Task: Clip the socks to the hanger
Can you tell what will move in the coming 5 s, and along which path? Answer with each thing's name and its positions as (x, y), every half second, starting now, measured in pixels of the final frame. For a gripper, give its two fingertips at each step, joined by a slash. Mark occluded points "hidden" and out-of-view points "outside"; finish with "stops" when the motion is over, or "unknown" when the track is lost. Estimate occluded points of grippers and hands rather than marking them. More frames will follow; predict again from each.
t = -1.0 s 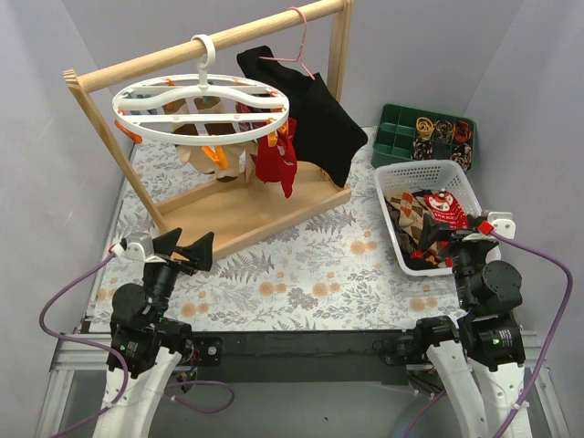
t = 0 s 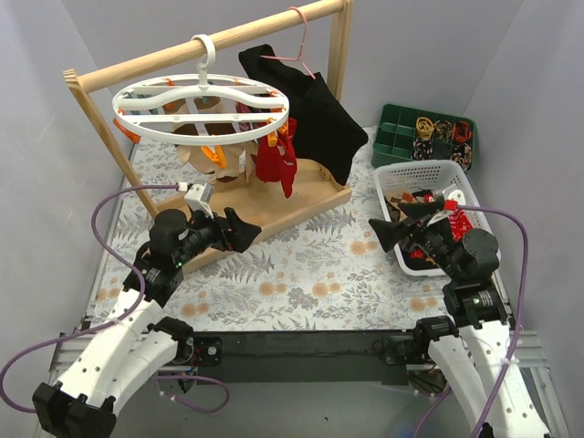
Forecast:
robot's left gripper: (235, 222)/(261, 228) (252, 229)/(278, 237) (238, 230)/(265, 236) (246, 208)/(272, 219) (257, 197)/(279, 215) (237, 164)/(266, 173) (231, 148)/(263, 152) (226, 143)/(258, 144) (227, 140)/(257, 140) (225, 142)/(254, 141) (232, 150)/(262, 152)
robot's right gripper: (371, 217)/(396, 203) (313, 182)/(330, 160) (272, 164)/(290, 142) (272, 145)/(289, 123) (271, 137)/(280, 125) (266, 142)/(269, 136) (263, 145)/(266, 140) (262, 147)/(265, 142) (263, 144)/(266, 140) (271, 138)/(274, 133) (264, 143)/(267, 139)

